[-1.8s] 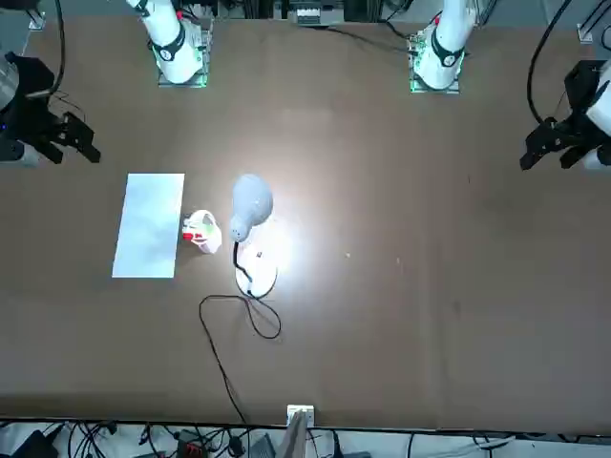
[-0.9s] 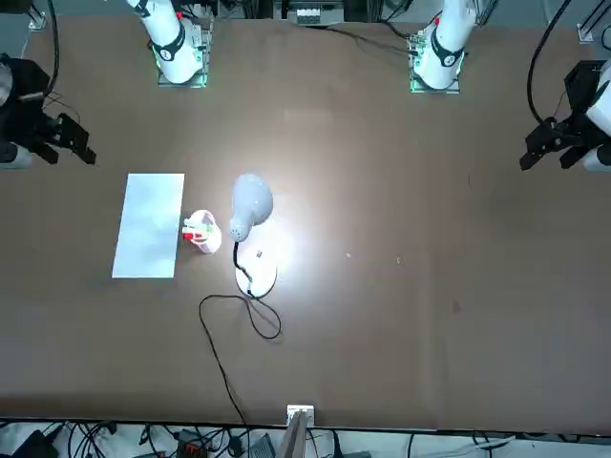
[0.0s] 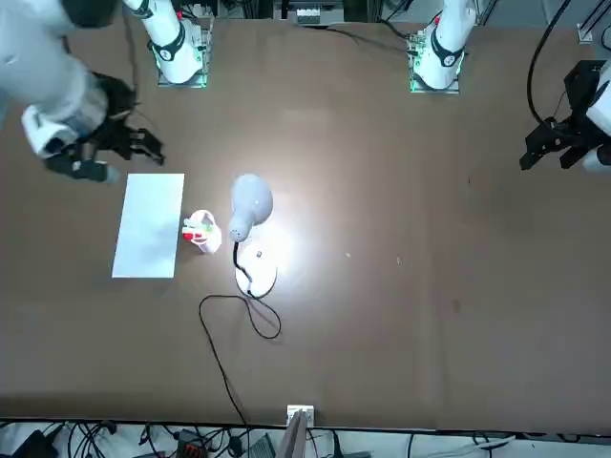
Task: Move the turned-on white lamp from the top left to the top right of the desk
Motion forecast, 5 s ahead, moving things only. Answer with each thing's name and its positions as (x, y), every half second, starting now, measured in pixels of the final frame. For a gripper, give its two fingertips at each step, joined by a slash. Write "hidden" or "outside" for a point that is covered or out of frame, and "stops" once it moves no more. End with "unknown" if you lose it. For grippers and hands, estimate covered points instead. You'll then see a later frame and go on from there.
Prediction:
white gooseneck desk lamp: (252, 235) (252, 235) (252, 235) (252, 235) (252, 235) (252, 235) (253, 236) (249, 241) (220, 255) (157, 269) (118, 264)
left gripper: (161, 163)/(128, 158) (228, 173)/(194, 163) (252, 201)/(220, 188) (257, 210)/(223, 197) (256, 222)/(223, 209) (256, 234)/(224, 221) (257, 241)/(226, 230) (247, 248)/(219, 236) (205, 267)/(178, 250) (123, 288)/(99, 263) (80, 286)/(63, 264)

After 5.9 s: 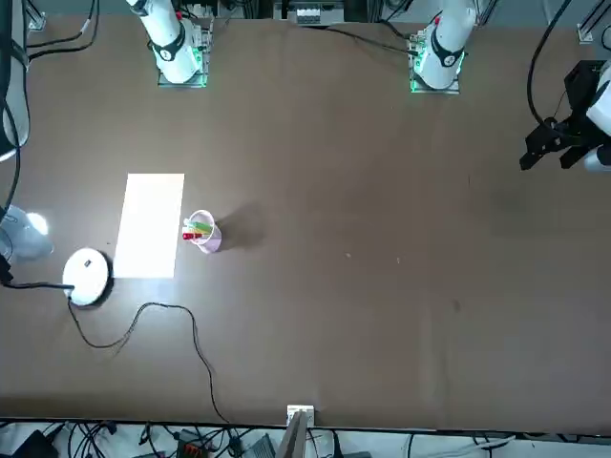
white gooseneck desk lamp: (50, 256) (47, 276) (49, 276) (51, 273) (52, 271) (53, 269) stops
left gripper: (5, 283)/(0, 264) (1, 297)/(0, 278) (1, 296)/(0, 276) (5, 293)/(0, 274) (8, 292)/(0, 272) (12, 287)/(0, 267) (13, 283)/(0, 261) (11, 282)/(0, 260) outside outside (94, 147)/(57, 149)

